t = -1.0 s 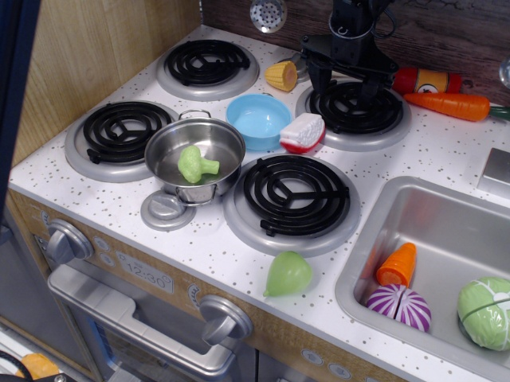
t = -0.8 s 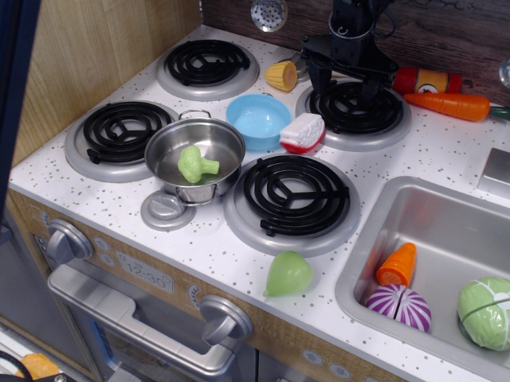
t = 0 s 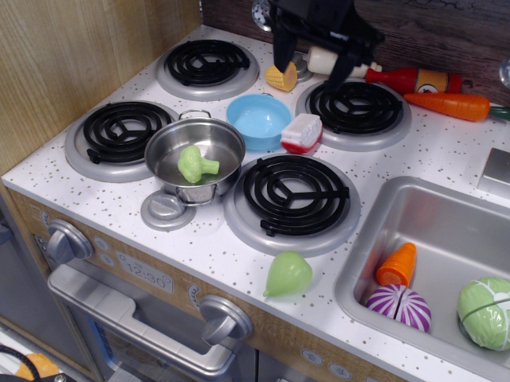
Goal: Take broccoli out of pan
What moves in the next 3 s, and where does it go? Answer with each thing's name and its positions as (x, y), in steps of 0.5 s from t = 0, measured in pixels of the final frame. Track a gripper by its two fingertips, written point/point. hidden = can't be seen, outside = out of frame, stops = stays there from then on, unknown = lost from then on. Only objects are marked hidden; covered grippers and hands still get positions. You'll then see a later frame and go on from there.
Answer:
green toy broccoli: (196, 164) (196, 164) (196, 164) (195, 163) (194, 162) (182, 114) (121, 60)
black robot gripper: (281, 71)/(332, 89) (212, 109)/(263, 126) (166, 137)/(213, 154) (168, 154)/(210, 168) (170, 171)/(206, 182) (157, 123)/(193, 136) (97, 63)/(131, 85)

